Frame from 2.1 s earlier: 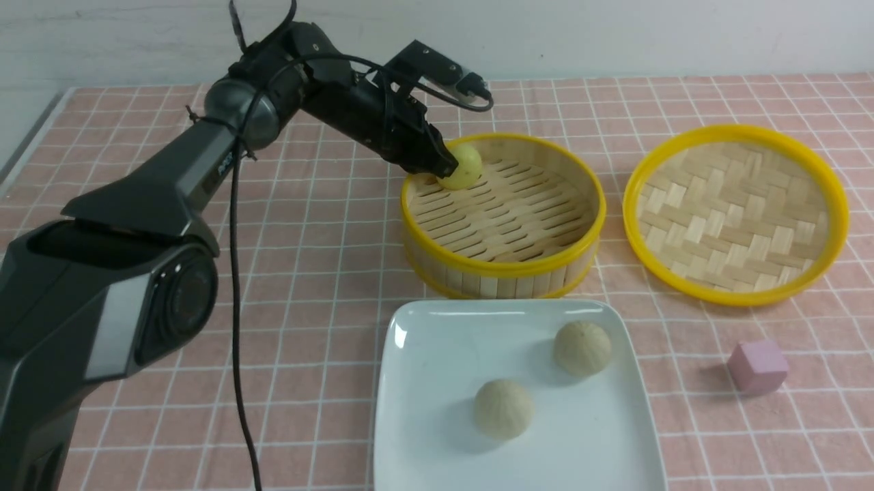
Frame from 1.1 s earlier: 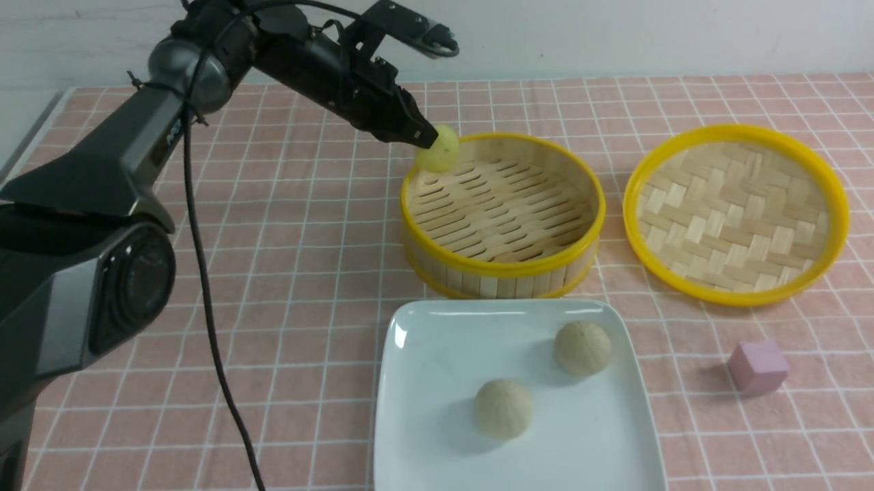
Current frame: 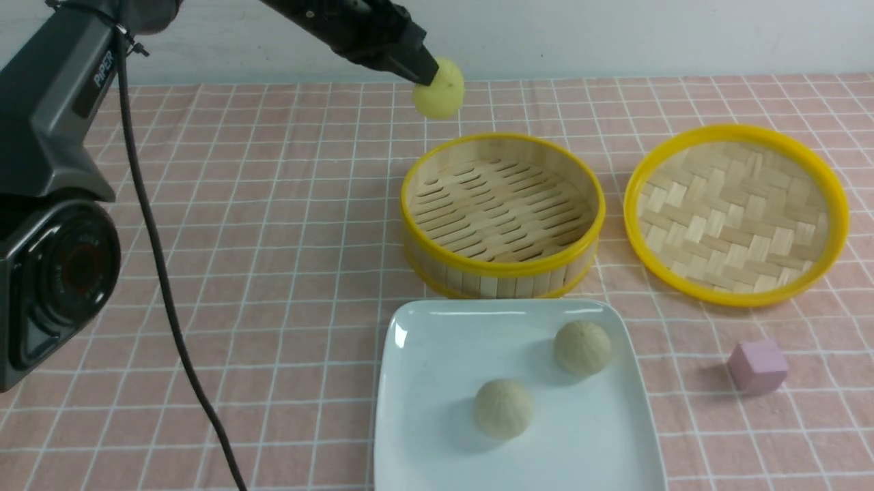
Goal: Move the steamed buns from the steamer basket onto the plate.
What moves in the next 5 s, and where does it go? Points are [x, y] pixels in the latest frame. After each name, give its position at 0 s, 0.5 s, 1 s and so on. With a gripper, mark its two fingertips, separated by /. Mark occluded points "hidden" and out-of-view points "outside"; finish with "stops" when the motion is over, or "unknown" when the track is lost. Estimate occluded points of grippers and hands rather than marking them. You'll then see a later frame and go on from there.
yellow steamed bun: [438, 89] [442, 153] [460, 138] [473, 235] [497, 297] [471, 337] [453, 344] [450, 349] [442, 347] [434, 344] [433, 344]
robot's left gripper: [430, 74]/[431, 74] [437, 136]/[439, 136] [455, 119]/[457, 120] [466, 226]/[468, 226] [499, 271]/[502, 272] [467, 314]/[470, 315] [453, 331]/[455, 332] [452, 337]/[455, 338] [427, 324]/[456, 339] [395, 91]/[436, 118] outside
robot's right gripper: outside outside outside outside outside outside outside outside outside outside [866, 237]/outside

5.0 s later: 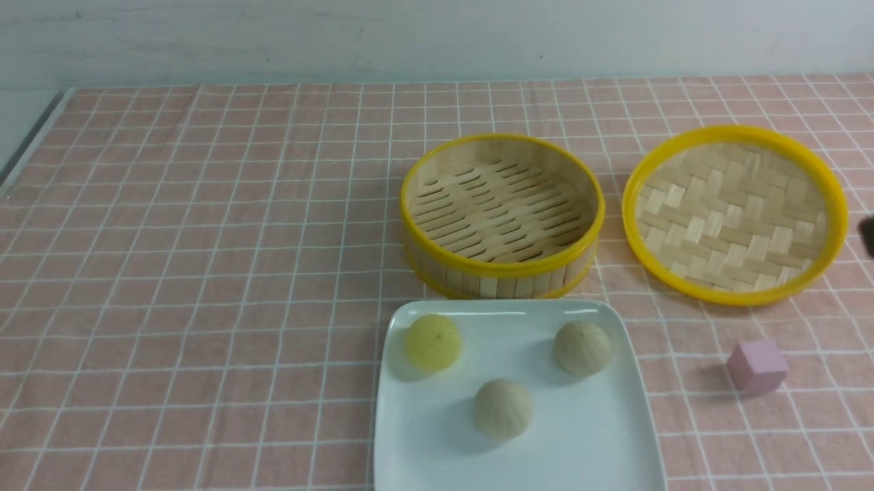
robot's left gripper: outside outside outside outside outside outside outside [337, 92]/[365, 105] [57, 350]/[93, 345] outside outside
robot's right gripper: [866, 237]/outside outside outside outside outside stops

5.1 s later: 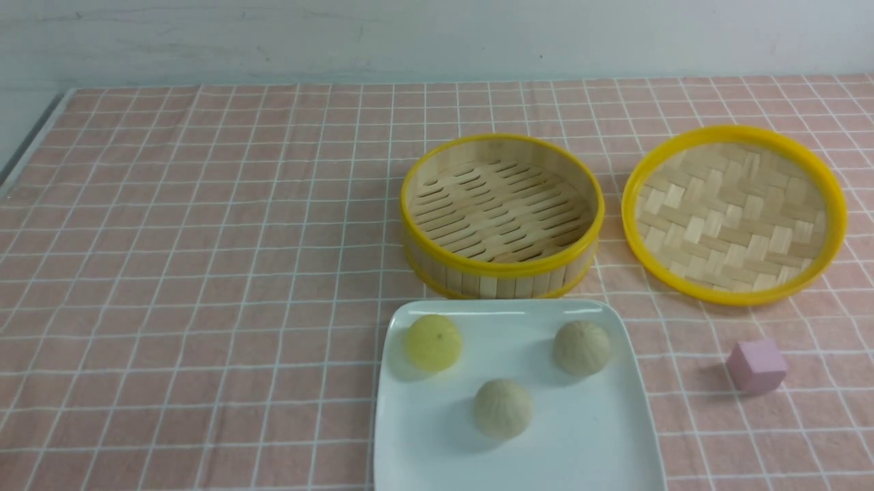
robot's right gripper: outside outside outside outside outside outside outside outside outside outside [851, 486]/outside

